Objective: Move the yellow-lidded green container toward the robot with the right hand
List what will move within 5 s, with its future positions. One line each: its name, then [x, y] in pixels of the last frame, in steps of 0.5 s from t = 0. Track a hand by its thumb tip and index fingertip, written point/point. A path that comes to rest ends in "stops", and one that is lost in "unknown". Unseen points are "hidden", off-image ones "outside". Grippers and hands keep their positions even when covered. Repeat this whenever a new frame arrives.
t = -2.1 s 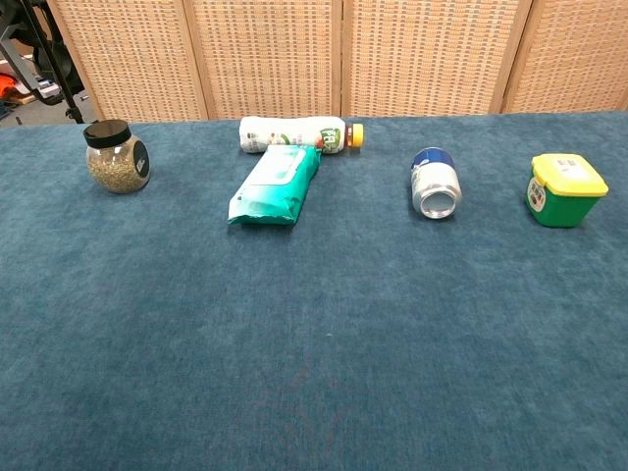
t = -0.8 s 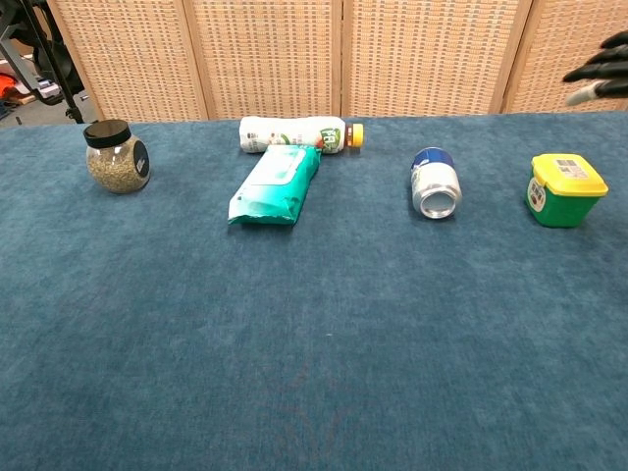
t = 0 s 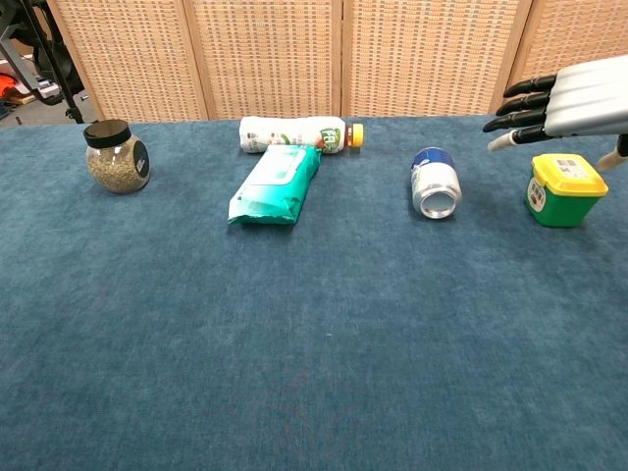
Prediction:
green container with yellow lid: [566, 189] [566, 189] [566, 189] [571, 191] [549, 165] [529, 152] [557, 163] [614, 187] [597, 227] [574, 248] [558, 252]
right robot hand: [598, 168]/[489, 148] [626, 180]/[529, 155] [626, 194]/[525, 166] [611, 202]/[538, 186] [584, 180]/[518, 156] [560, 172]/[500, 138] [579, 186]/[532, 144] [626, 211]/[593, 165] [619, 249]/[575, 201] [593, 263]/[533, 202] [566, 256]/[487, 177]

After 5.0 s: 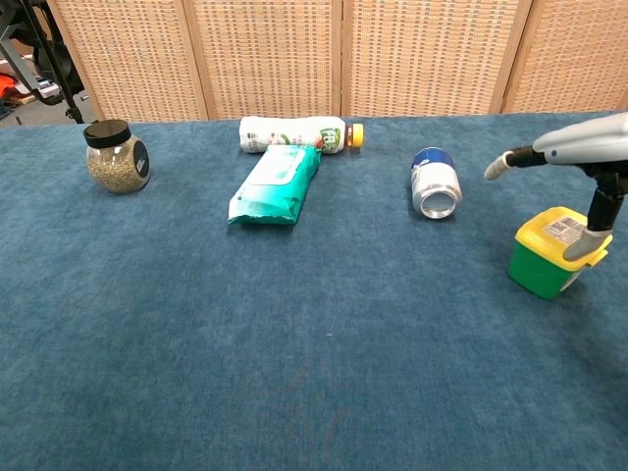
green container with yellow lid: [558, 252] [558, 252] [558, 252] [558, 252] [557, 251] [554, 247] [573, 252] [603, 270] [619, 278] [601, 264] [583, 248]
right robot hand: [566, 256]/[487, 177] [602, 212]/[498, 131] [626, 235]/[580, 164] [626, 263]/[536, 195] [612, 268]/[510, 210] [583, 262]/[506, 222] [604, 267]/[522, 224] [623, 284]/[554, 241] [626, 293]/[569, 241] [623, 265]/[544, 197] [612, 223]/[535, 154]

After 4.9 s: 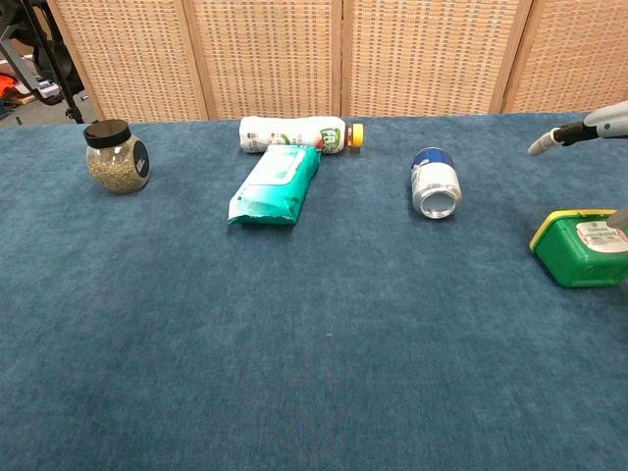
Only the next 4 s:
green container with yellow lid: [583, 248] [583, 248] [583, 248] [582, 246] [578, 241] [599, 258] [626, 303] [626, 292] [618, 276]
right robot hand: [608, 223]/[530, 153] [625, 225]/[556, 156] [626, 245]/[565, 174] [621, 263]/[562, 200] [615, 266]/[559, 204] [622, 284]/[581, 220] [626, 332]/[623, 269] [626, 301]/[582, 233] [626, 260]/[561, 189]

